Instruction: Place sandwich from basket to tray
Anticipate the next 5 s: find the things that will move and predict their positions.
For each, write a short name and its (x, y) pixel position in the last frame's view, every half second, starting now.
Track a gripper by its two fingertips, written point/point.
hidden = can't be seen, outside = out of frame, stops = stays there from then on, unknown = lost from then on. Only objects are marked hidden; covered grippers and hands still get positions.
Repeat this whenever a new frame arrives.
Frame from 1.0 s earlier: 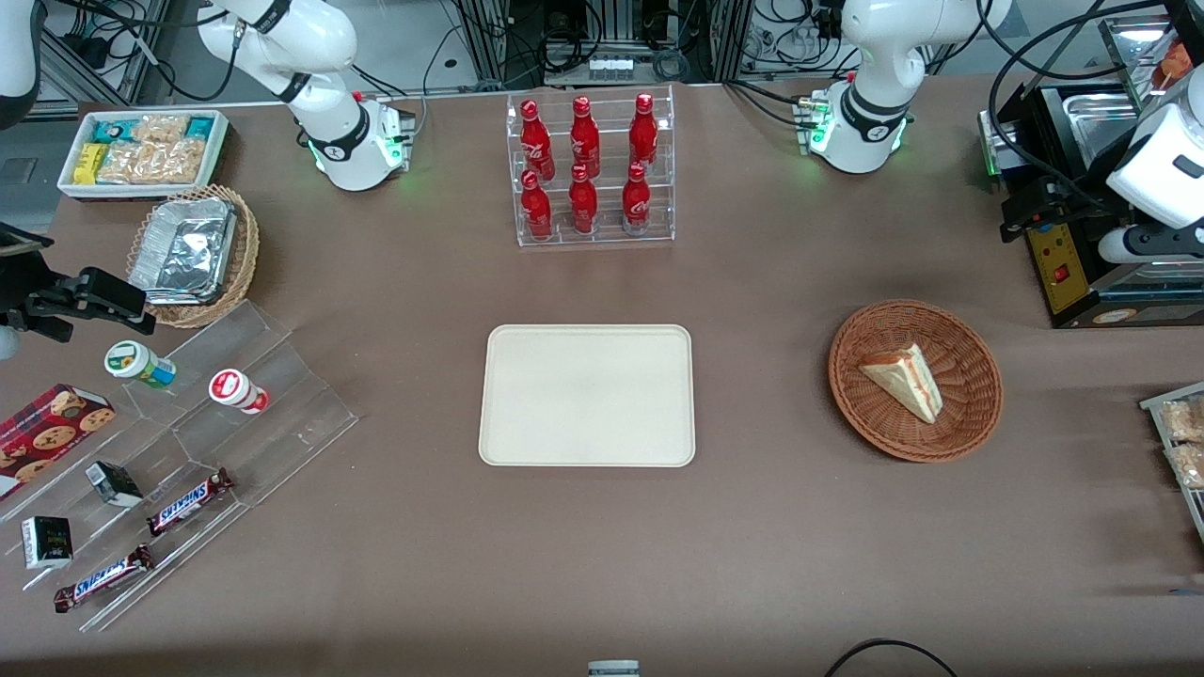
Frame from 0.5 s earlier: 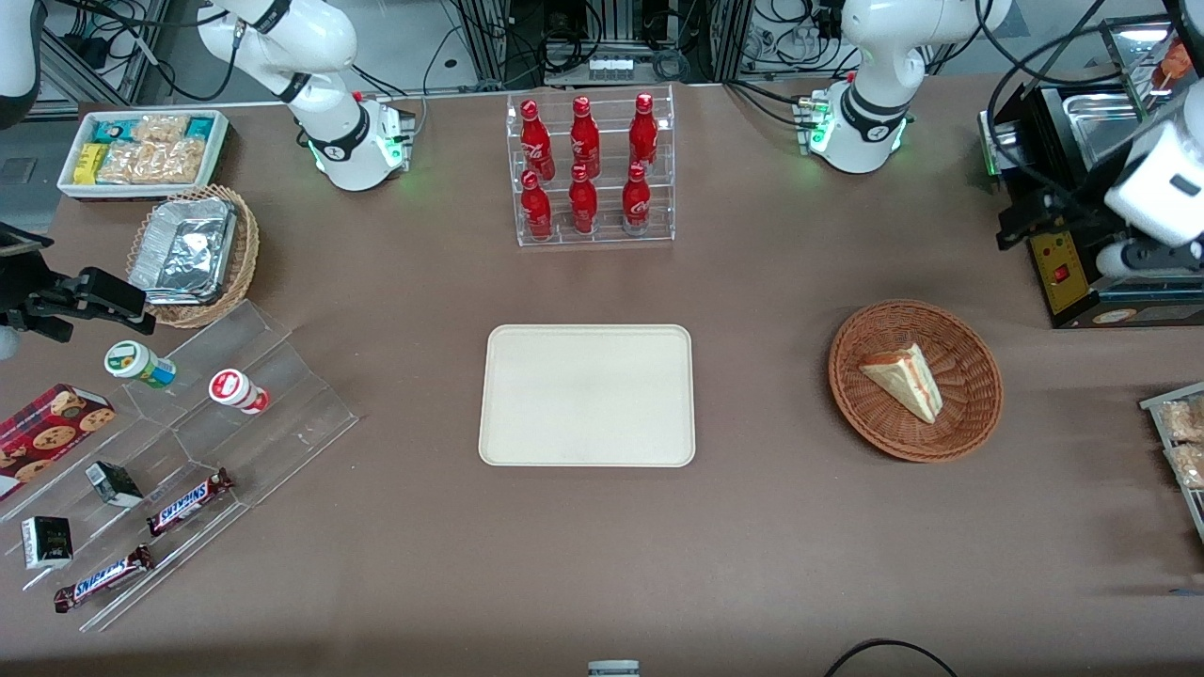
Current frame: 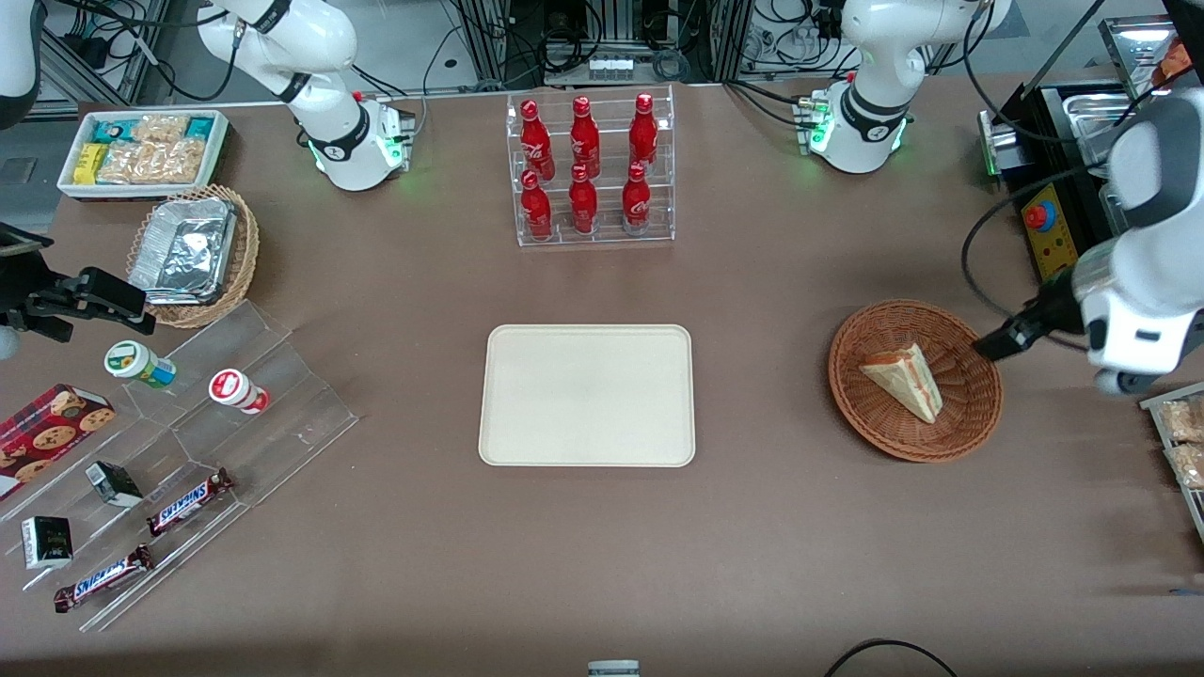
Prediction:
triangular sandwich: (907, 380) (907, 380) (907, 380) (907, 380) (910, 380) (909, 373) (833, 370) (713, 382) (668, 391) (660, 401) (656, 401)
gripper: (979, 347)/(1028, 309) (926, 387)/(957, 347) (907, 384)/(937, 345) (899, 386)/(928, 348) (902, 380)/(918, 358) (912, 358)/(919, 349) (830, 351)/(838, 345) (708, 350)/(717, 347) (666, 364)/(674, 362) (658, 380)/(666, 379) (653, 380)/(660, 379)

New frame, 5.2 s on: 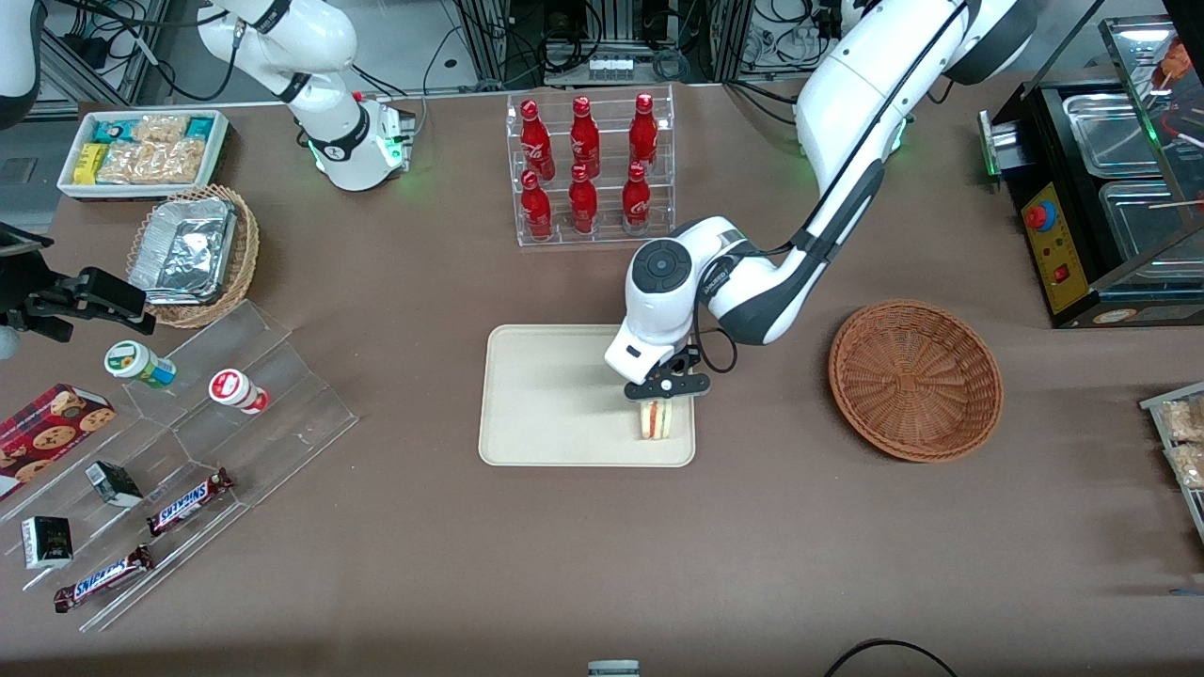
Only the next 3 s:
gripper: (653, 380)/(662, 379) (636, 383)/(673, 378) (649, 391)/(704, 373) (762, 362)/(817, 324) (847, 323)/(909, 289) (938, 282)/(1006, 263) (1008, 223)/(1075, 212)

